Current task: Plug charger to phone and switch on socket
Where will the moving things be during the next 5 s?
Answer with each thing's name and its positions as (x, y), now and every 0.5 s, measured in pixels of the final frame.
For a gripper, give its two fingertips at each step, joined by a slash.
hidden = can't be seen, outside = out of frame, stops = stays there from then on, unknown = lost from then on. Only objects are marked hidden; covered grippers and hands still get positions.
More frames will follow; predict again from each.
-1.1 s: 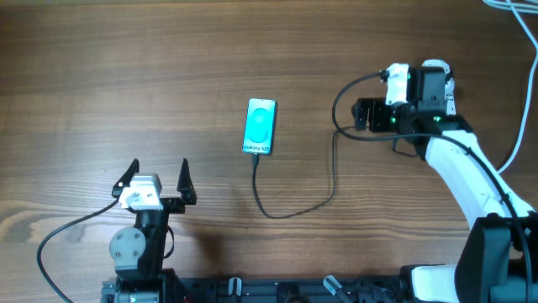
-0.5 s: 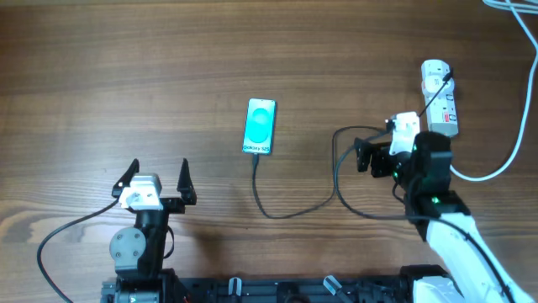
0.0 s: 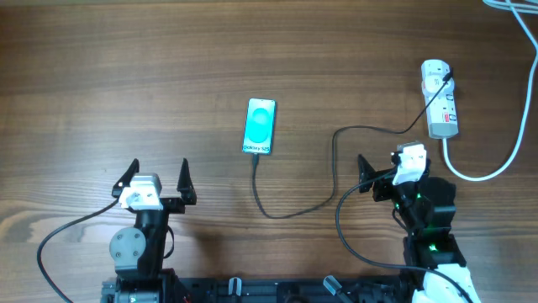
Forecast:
robot's right gripper: (360, 157)/(400, 149) (364, 167)/(404, 160) (373, 161)/(417, 151) stops

